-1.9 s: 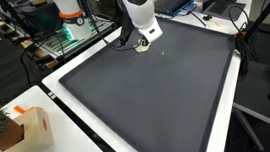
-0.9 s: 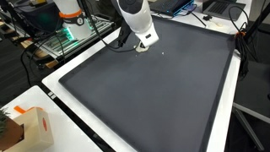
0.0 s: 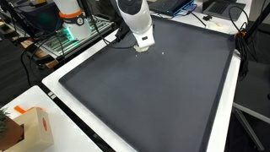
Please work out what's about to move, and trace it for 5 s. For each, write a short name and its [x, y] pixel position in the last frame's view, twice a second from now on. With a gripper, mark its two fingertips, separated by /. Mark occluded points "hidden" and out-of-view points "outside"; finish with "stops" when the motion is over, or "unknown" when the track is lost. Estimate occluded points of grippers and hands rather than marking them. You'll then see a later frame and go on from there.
thin wooden stick: hidden hidden hidden hidden [147, 36] [145, 33] [144, 30] [144, 32] [142, 36] [143, 37] [145, 38]
gripper: [147, 43]/[148, 41] [148, 43]/[150, 42] [149, 43]/[151, 41] [147, 39]/[149, 37] [145, 34]/[147, 33] [143, 30]/[145, 29] [143, 27]/[145, 26] [143, 29]/[144, 28] [141, 33]/[143, 32] [143, 34]/[144, 33] [144, 35]/[145, 34]

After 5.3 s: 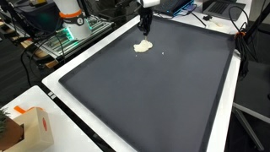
thin wooden stick: [146, 38] [146, 39] [147, 41] [147, 41] [148, 39] [149, 35] [148, 30] [147, 27] [146, 30] [143, 36] [138, 42]
gripper: [146, 35]/[146, 34] [146, 37]/[147, 36] [147, 39]/[148, 37] [147, 39]/[148, 37] [148, 37]/[149, 36] [149, 32]/[150, 30] [147, 27]/[149, 26] [146, 23]/[147, 22] [146, 26]/[148, 25] [144, 32]/[145, 32] [137, 38]/[139, 38]

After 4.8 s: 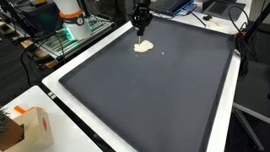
thin wooden stick: [140, 40] [136, 45] [134, 49] [133, 51] [132, 52] [132, 53] [134, 52] [137, 49] [142, 45] [149, 39] [153, 34]
gripper: [139, 36]/[141, 36] [136, 40]/[138, 41] [135, 44]/[137, 45] [135, 47]/[137, 48] [134, 49]/[135, 50] [133, 49]/[135, 50] [136, 47]/[137, 48] [139, 44]/[140, 45] [144, 40]/[145, 41] [150, 34]/[151, 35] [153, 29]/[154, 29]

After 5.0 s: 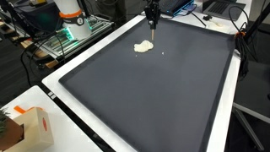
thin wooden stick: [153, 34] [151, 32] [149, 30] [149, 29] [149, 28] [149, 29] [148, 31] [148, 31] [147, 33] [147, 35] [147, 37]
gripper: [153, 29]/[154, 29] [151, 27]/[152, 27] [149, 26]/[150, 25] [148, 25]/[149, 24] [149, 25]/[150, 24] [149, 27]/[149, 26] [147, 29]/[148, 27] [146, 30]/[147, 28] [147, 32]/[147, 30] [148, 34]/[149, 32] [149, 35]/[149, 34]

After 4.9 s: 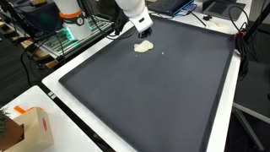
thin wooden stick: [147, 37] [148, 38] [148, 40] [148, 42] [147, 40] [147, 39] [144, 39] [143, 39] [143, 40] [142, 42] [142, 44]
gripper: [148, 35]/[149, 33] [149, 37]/[150, 35] [149, 38]/[150, 37] [150, 40]/[151, 39] [149, 40]/[150, 38] [145, 36]/[147, 35] [143, 36]/[144, 35] [142, 36]/[144, 35] [141, 38]/[143, 37] [141, 40]/[142, 39] [141, 42]/[143, 41]

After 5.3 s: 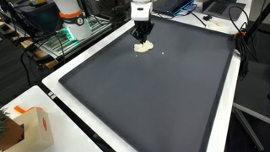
thin wooden stick: [142, 45] [142, 45] [142, 45] [143, 43] [143, 37] [140, 29] [140, 26] [139, 29] [138, 35] [136, 38] [134, 41]
gripper: [142, 43]/[143, 42] [142, 44]/[144, 43] [142, 44]/[144, 43] [142, 42]/[143, 41] [142, 35]/[144, 34] [140, 26]/[141, 25] [139, 22]/[141, 22] [139, 25]/[141, 24] [138, 30]/[140, 31] [136, 34]/[138, 34] [135, 36]/[137, 37]

